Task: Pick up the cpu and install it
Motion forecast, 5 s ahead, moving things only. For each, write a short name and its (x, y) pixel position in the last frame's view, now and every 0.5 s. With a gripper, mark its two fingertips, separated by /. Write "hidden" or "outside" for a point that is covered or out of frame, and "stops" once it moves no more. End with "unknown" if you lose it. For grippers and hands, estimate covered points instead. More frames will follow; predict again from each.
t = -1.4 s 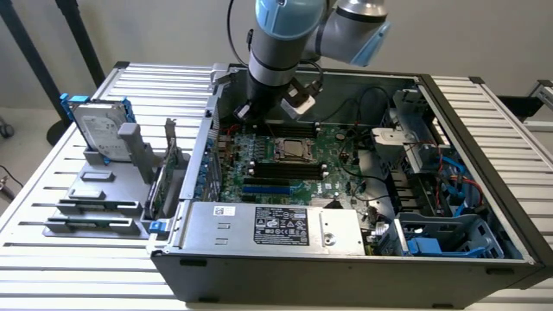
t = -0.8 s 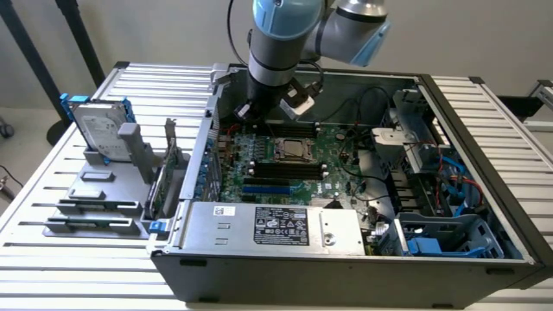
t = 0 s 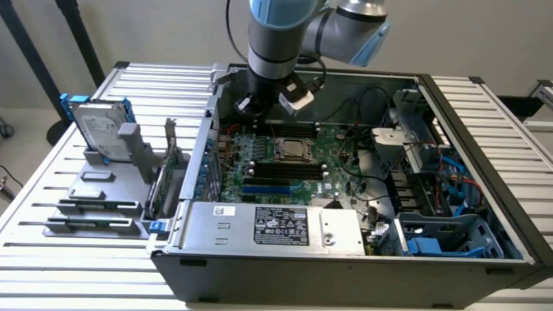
thin metal CPU socket lever: (273, 129) (275, 129) (277, 128) (279, 128) (281, 128) (283, 129) (285, 129) stops
gripper: (263, 115)/(263, 115) (265, 115)/(265, 115) (268, 114)/(268, 114) (270, 114)/(270, 114) (273, 115)/(274, 115) (276, 118)/(276, 118) (277, 121)/(277, 120) (277, 123)/(277, 123) (278, 125)/(278, 124) stops

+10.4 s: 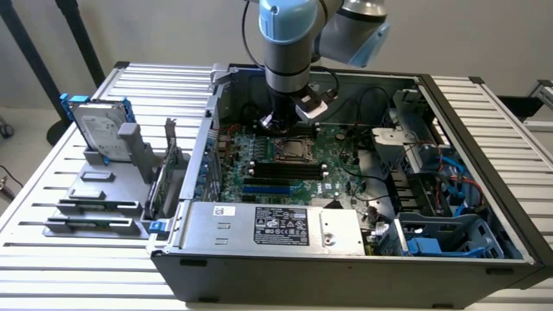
gripper: (288, 134)/(288, 134) (289, 135)/(289, 135) (290, 135)/(290, 135) (291, 135)/(292, 135) (293, 136)/(293, 135) (296, 136)/(296, 136) (298, 136)/(299, 136) stops

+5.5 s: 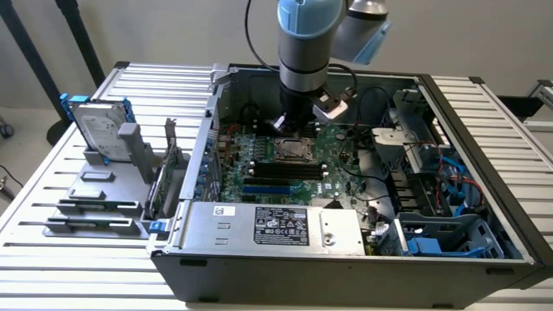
gripper: (298, 136)/(298, 136) (295, 138)/(295, 137) (291, 139)/(292, 139) (288, 141)/(288, 141) (285, 142)/(285, 142) (283, 144)/(283, 143) (282, 145)/(282, 145) (280, 147)/(280, 147) (278, 150)/(278, 150) (275, 152)/(275, 152) (273, 154)/(274, 153)

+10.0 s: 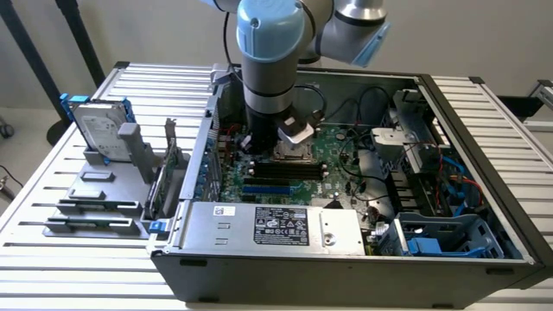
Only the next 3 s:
gripper: (268, 154)/(269, 154) (268, 148)/(269, 148) (268, 142)/(268, 142) (268, 138)/(268, 137) (267, 135)/(267, 135) stops

